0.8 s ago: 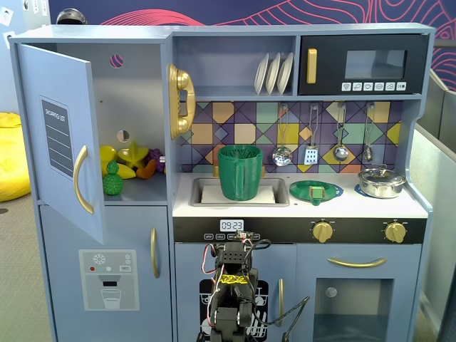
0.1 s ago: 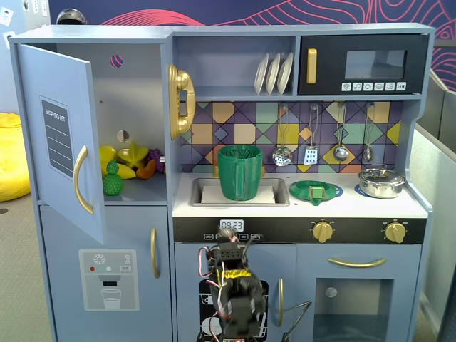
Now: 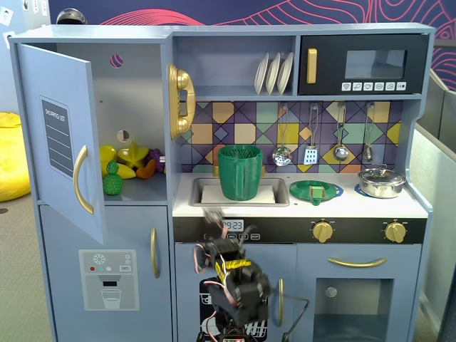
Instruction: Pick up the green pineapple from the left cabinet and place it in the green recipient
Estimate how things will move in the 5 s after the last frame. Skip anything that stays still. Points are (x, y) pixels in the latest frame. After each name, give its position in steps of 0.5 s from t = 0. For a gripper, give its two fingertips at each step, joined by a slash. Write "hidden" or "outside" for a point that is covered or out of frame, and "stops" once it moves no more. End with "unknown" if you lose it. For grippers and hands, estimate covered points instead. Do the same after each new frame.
green pineapple: (113, 180) (113, 180) (113, 180) (113, 180) (113, 180) (113, 180) (113, 180) (116, 172) (119, 166) hidden hidden
gripper: (209, 263)/(209, 262) (156, 187)/(157, 170) (144, 179)/(142, 163) (137, 177)/(134, 159) (134, 171)/(131, 153) (120, 172)/(117, 154) (115, 169)/(112, 153) (109, 173)/(108, 168) (128, 155)/(125, 150) (207, 139)/(206, 133) (237, 125)/(236, 119)

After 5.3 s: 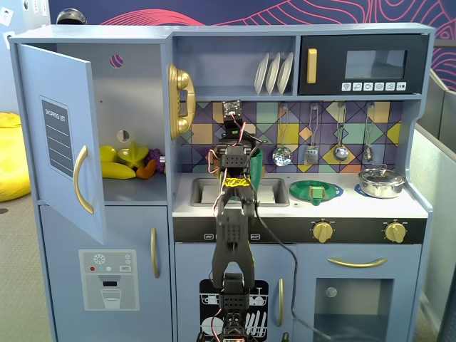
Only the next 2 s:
gripper: (242, 128)/(241, 122) (242, 133)/(239, 121) (235, 131)/(231, 117) (249, 198)/(248, 186) (248, 284)/(250, 273)

